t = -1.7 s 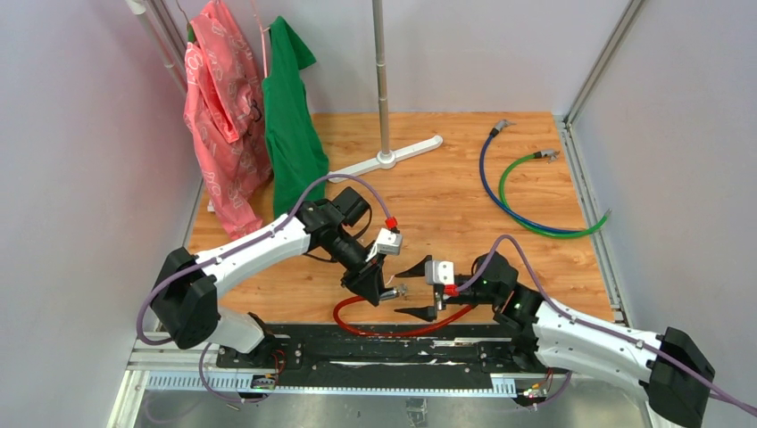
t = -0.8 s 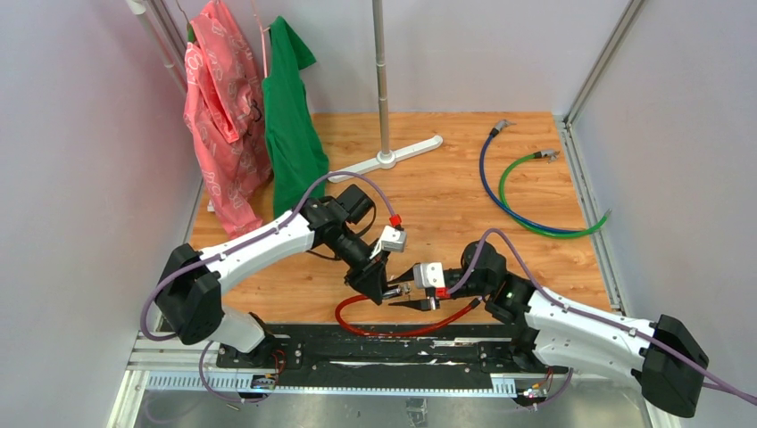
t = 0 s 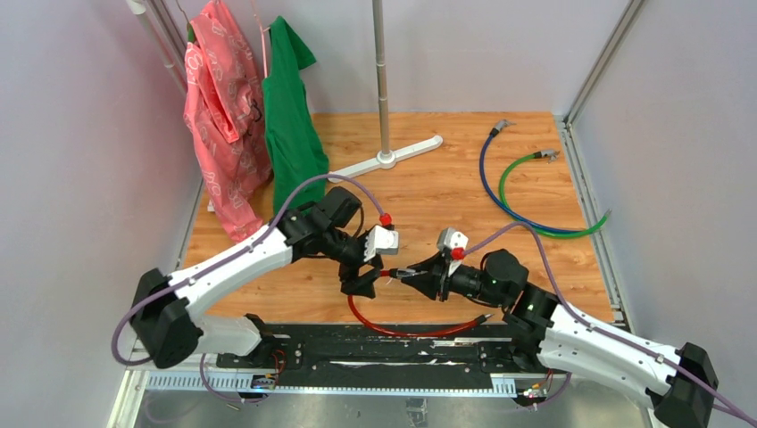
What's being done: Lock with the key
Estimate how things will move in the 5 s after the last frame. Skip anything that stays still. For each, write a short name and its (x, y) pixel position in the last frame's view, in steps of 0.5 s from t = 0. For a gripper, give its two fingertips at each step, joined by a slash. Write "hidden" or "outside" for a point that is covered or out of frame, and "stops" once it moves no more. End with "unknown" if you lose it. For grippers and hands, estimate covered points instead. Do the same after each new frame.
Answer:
red cable lock: (402, 310) (402, 310) (402, 310) (400, 310) (397, 309) (396, 305) (396, 301) (395, 297) stops
small metal key: (406, 275) hidden hidden hidden (415, 266) (414, 255) (414, 247) (413, 242) (416, 242) (420, 245) (421, 248)
robot's left gripper: (378, 267)/(376, 296) (392, 268)/(393, 293) (401, 272)/(402, 288) (400, 280)/(400, 284) (390, 280)/(390, 282) (394, 269)/(395, 271) (395, 265)/(396, 267) (397, 263)/(398, 264) stops
robot's right gripper: (402, 276)/(405, 269) (406, 276)/(411, 272) (406, 278)/(411, 275) (406, 279)/(411, 276) (452, 290)/(469, 293) (474, 313)/(492, 321) (466, 305)/(475, 310) (454, 285)/(455, 285) (431, 281)/(432, 281) (424, 285)/(424, 285) (422, 288)/(422, 287)

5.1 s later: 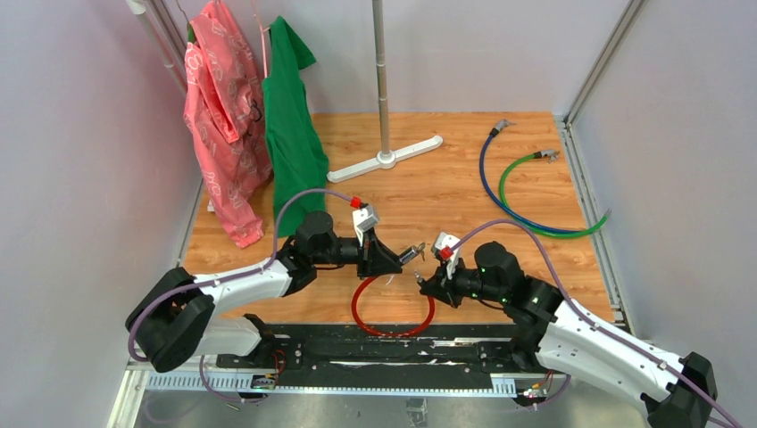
small metal key: (421, 248) (424, 253) (425, 256) (427, 262) (430, 272) (435, 282) (436, 291) stops
robot's left gripper: (402, 266)/(402, 267) (402, 270)/(402, 271) (403, 270)/(403, 272) (406, 271)/(406, 273) (411, 274)/(410, 276) (412, 281)/(412, 283) (414, 288)/(414, 290) stops
robot's right gripper: (421, 288)/(422, 287) (419, 285)/(420, 284) (419, 281)/(419, 280) (420, 280)/(420, 279) (421, 281)/(422, 280) (423, 290)/(426, 288) (427, 303)/(437, 296) (441, 303)/(451, 294) (451, 289)/(454, 271) (451, 293)/(446, 284) (443, 295)/(438, 292)

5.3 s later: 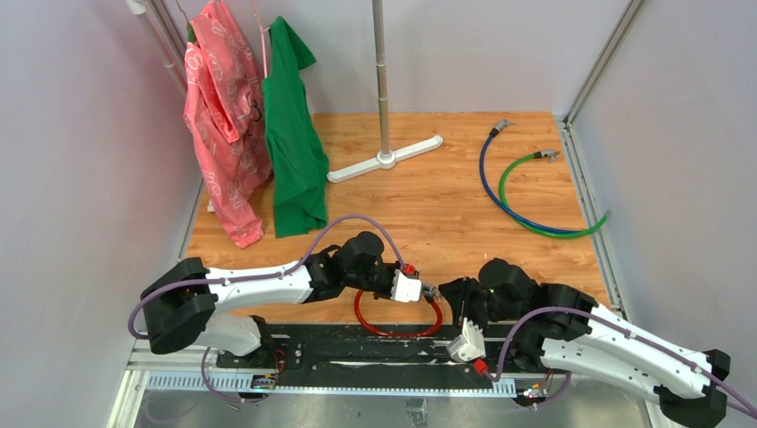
robot's right gripper: (441, 291)/(438, 289) (438, 295)/(437, 294) (435, 294)/(435, 294) (429, 291)/(429, 291) (435, 286)/(435, 286) (439, 296)/(447, 287) (449, 280)/(459, 281) (442, 272)/(450, 273) (435, 278)/(439, 278) (435, 283)/(438, 284) (436, 285)/(436, 285)

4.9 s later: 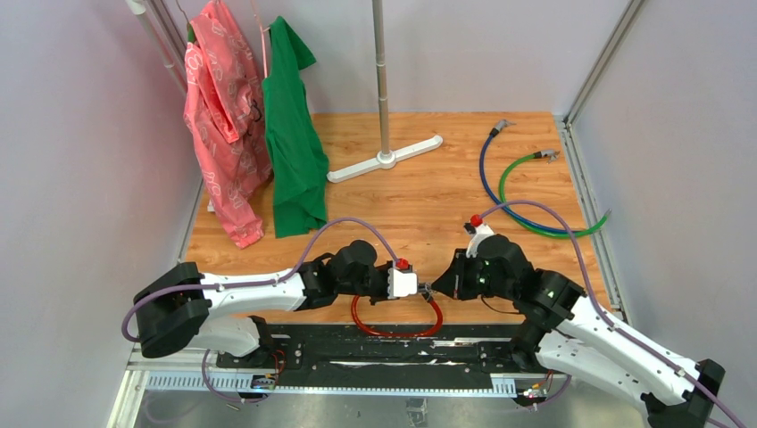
robot's right gripper: (435, 285)/(435, 285) (437, 284)/(437, 284) (437, 285)/(437, 285) (436, 286)/(436, 286) (445, 300)/(439, 273) (439, 280)/(455, 254) (433, 278)/(449, 276) (438, 286)/(448, 289) stops

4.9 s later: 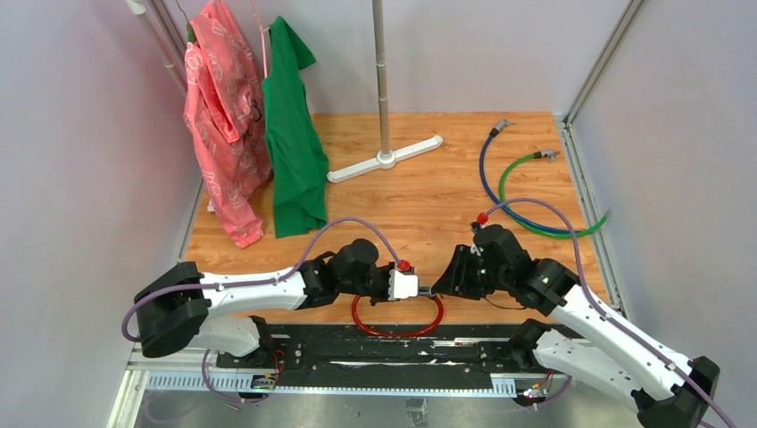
robot's right gripper: (435, 287)/(444, 290) (435, 286)/(439, 287) (433, 285)/(436, 283) (436, 287)/(437, 285) (437, 289)/(436, 286) (437, 290)/(436, 287) (449, 307)/(440, 278) (444, 308)/(449, 270) (436, 291)/(442, 269) (433, 271)/(445, 264) (434, 289)/(445, 294)

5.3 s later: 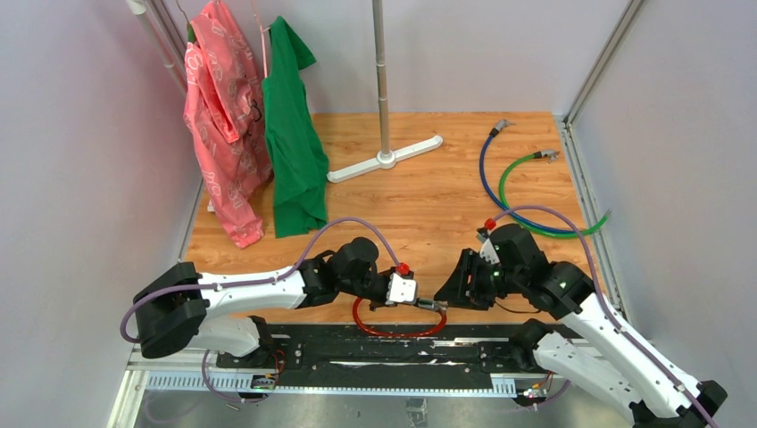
robot's right gripper: (435, 297)/(447, 303) (437, 301)/(448, 306) (437, 300)/(447, 305) (438, 298)/(447, 302) (438, 296)/(447, 298) (442, 295)/(453, 287) (439, 296)/(442, 276) (438, 303)/(439, 284) (443, 302)/(443, 296) stops

